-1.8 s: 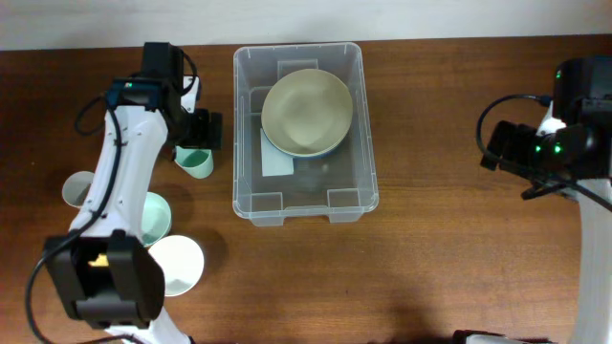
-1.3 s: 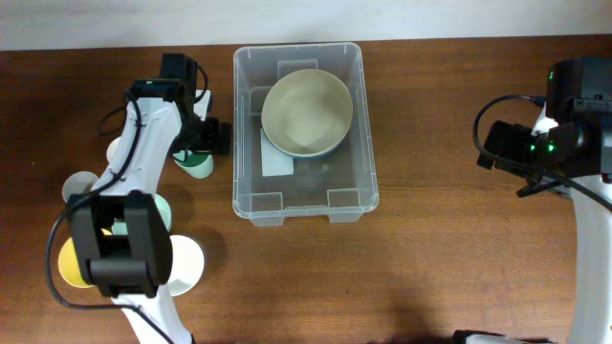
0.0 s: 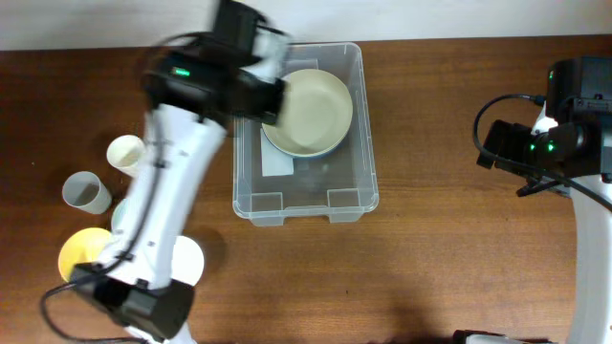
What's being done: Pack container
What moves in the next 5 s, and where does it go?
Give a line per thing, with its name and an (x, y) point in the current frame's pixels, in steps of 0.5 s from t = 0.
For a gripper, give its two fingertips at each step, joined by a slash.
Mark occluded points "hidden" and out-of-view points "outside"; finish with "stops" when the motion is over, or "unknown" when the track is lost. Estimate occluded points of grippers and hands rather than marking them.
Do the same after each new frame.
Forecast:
green cup: hidden (338, 166) (333, 178) stops
cream cup: (129, 157) (129, 157) (129, 157) (129, 157) hidden (129, 157) (131, 159) (135, 163) hidden (331, 175) (331, 175)
robot's left gripper: (277, 103)/(278, 104) (354, 170)/(355, 171) (350, 181)/(351, 181) (324, 168)/(357, 178) (129, 114)/(172, 102) (128, 165)/(161, 149) (139, 154)/(153, 148) (151, 151)/(151, 150) (307, 119)/(308, 119) (334, 174)/(360, 184) (137, 112)/(191, 101)

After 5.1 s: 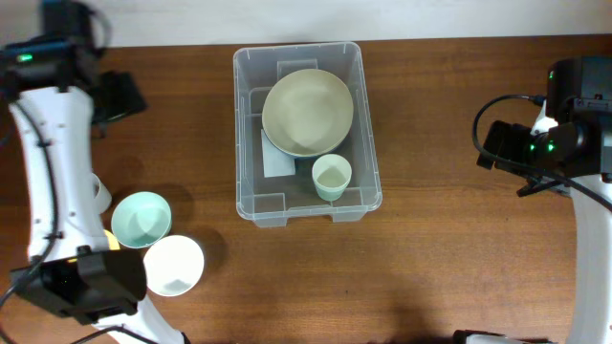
grey cup: (87, 192) (87, 192) (106, 154) (198, 145) (332, 167) stops
mint green bowl: (142, 220) (142, 220) (142, 220) (142, 220) (142, 220) (142, 220) (142, 220) (142, 220) (195, 198) (249, 177) (276, 177)
robot's left gripper: (78, 132)/(131, 110) (86, 204)/(124, 176) (108, 182)/(108, 182) (271, 101)/(272, 101) (349, 165)/(351, 166) (216, 127)/(269, 124) (148, 203)/(190, 178) (156, 213)/(168, 204) (154, 149)/(154, 149) (290, 138)/(290, 138) (290, 180)/(303, 181)

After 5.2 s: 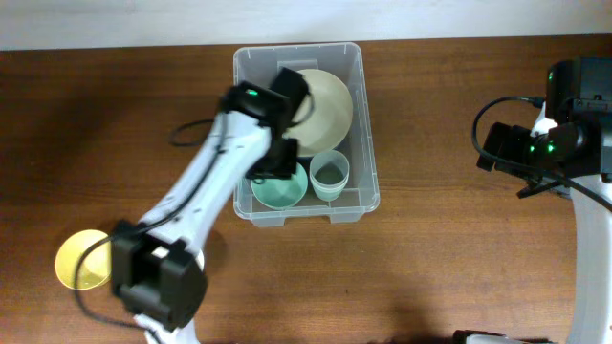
white bowl: (173, 266) (173, 266) (173, 266) (162, 226) (239, 156) (278, 182) stops
yellow bowl: (87, 259) (87, 259) (87, 259) (87, 259) (87, 259) (87, 259) (87, 259) (89, 259) (110, 254) (174, 225) (237, 196)
robot's left gripper: (264, 176)/(282, 177) (130, 214)/(168, 188) (181, 269)/(212, 248) (190, 209)/(190, 209) (270, 143)/(271, 143) (279, 176)/(304, 178) (81, 181)/(109, 158) (111, 268)/(127, 246) (122, 216)/(122, 216) (260, 126)/(260, 126) (287, 161)/(298, 162)

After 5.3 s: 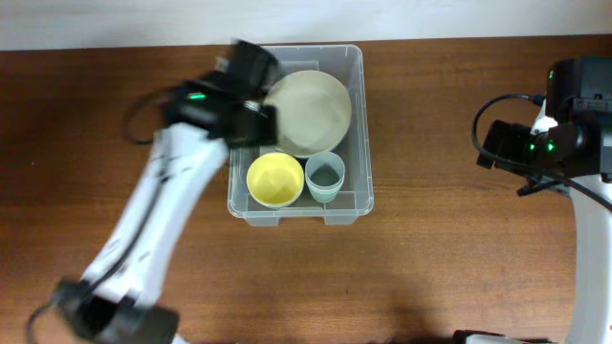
robot's left gripper: (221, 132)/(262, 129) (103, 121)/(153, 97) (97, 135)/(155, 114) (119, 236)/(180, 223) (126, 273)/(184, 261) (126, 274)/(185, 262) (126, 274)/(184, 262) (126, 274)/(185, 262) (126, 274)/(185, 262) (133, 243)/(189, 231) (159, 223)/(210, 222)
robot's right gripper: (487, 152)/(545, 172) (444, 91)/(498, 97) (460, 89)/(519, 97) (471, 197)/(528, 212) (474, 203)/(530, 218) (471, 208)/(528, 221) (445, 200)/(498, 200) (434, 209)/(483, 209) stops

